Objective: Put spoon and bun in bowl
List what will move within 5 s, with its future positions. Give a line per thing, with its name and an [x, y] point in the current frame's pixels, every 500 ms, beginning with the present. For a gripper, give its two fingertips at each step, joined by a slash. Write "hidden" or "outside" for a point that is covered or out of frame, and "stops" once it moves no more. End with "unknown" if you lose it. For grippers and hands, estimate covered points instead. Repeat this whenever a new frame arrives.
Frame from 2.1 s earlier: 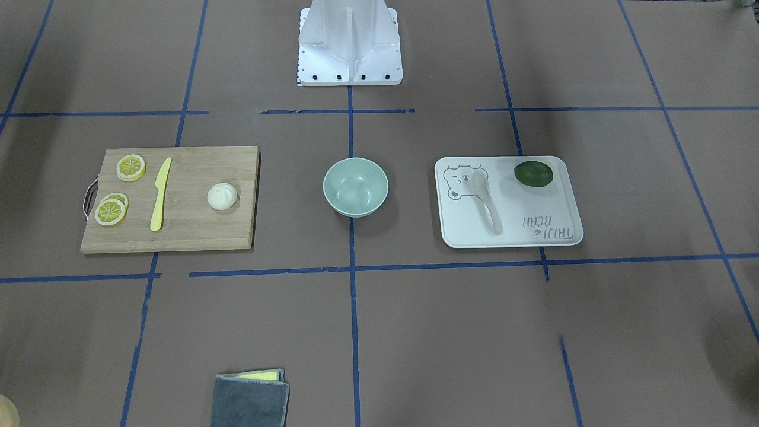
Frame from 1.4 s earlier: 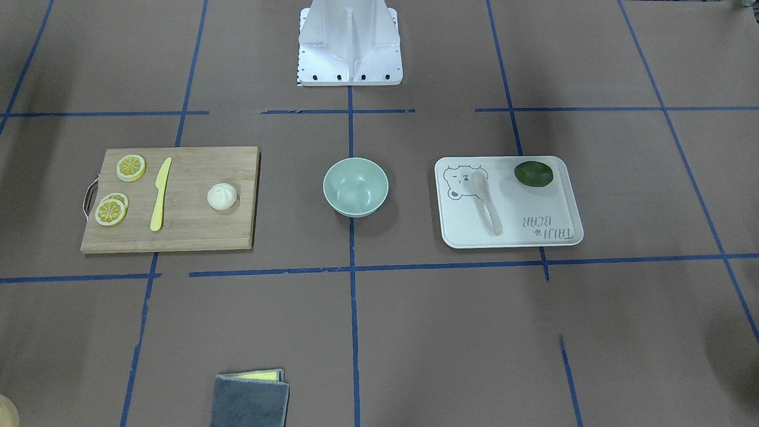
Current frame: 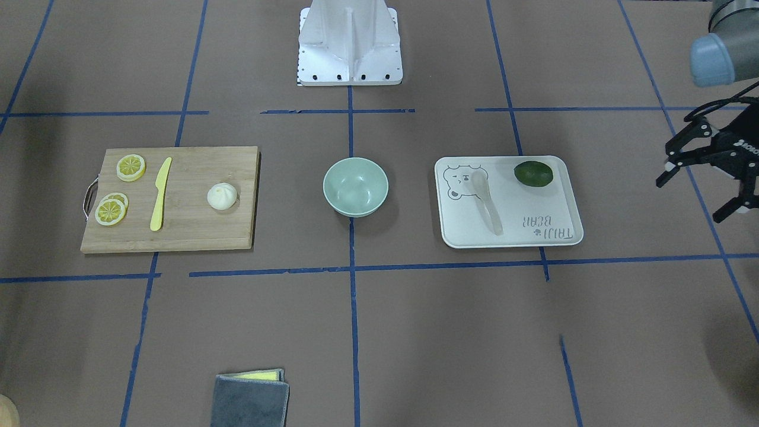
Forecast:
white spoon: [486, 199] [486, 199] [486, 199] [486, 199] [486, 199] [486, 199] [486, 199] [485, 197] [466, 197] [426, 197] [386, 198]
robot's left gripper: [706, 221]/[651, 189] [594, 218]/[544, 198] [536, 212]/[497, 209] [509, 214]/[480, 216] [506, 217]/[482, 219] [502, 218]/[484, 219] [498, 219]/[488, 220] [492, 218]/[490, 218] [483, 214]/[481, 214] [433, 209]/[430, 210] [379, 207]/[377, 209]

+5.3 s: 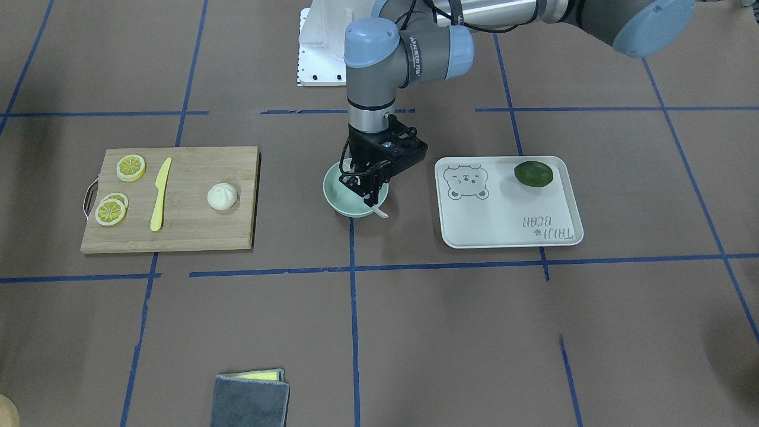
white round bun: [222, 196] [222, 196] [222, 196] [222, 196] [222, 196] [222, 196] [222, 196] [222, 196] [222, 196] [266, 191] [320, 187]
robot's left gripper: [372, 206]/[370, 208] [386, 198]/[365, 205] [464, 190]/[417, 187] [654, 214]/[598, 197] outside/[747, 175] outside stops
robot's right gripper: outside outside outside outside [111, 154]/[58, 169] [199, 157]/[151, 166] [226, 184]/[183, 194] [235, 188]/[197, 197] [224, 193]/[216, 195] [262, 191]/[257, 192] [337, 187]/[334, 187]

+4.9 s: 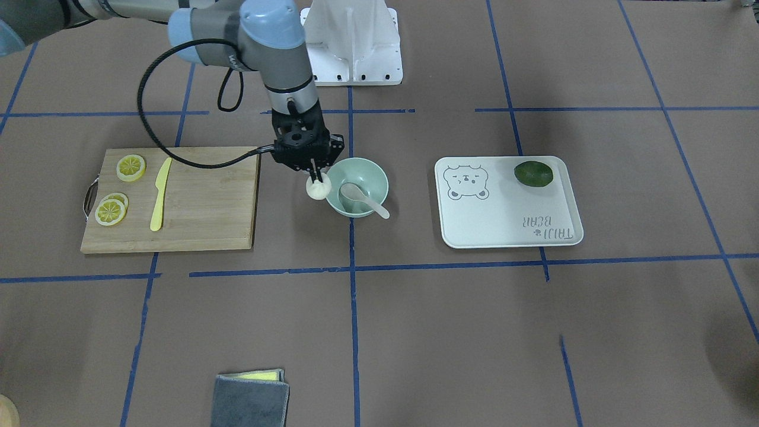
white round bun: [318, 186] [328, 190] [337, 195] [347, 199] stops
robot's right gripper: [320, 183]/[317, 184] [354, 191]/[348, 191] [367, 188]/[329, 190] [315, 215]/[268, 221] [159, 231]/[104, 247] outside outside outside stops

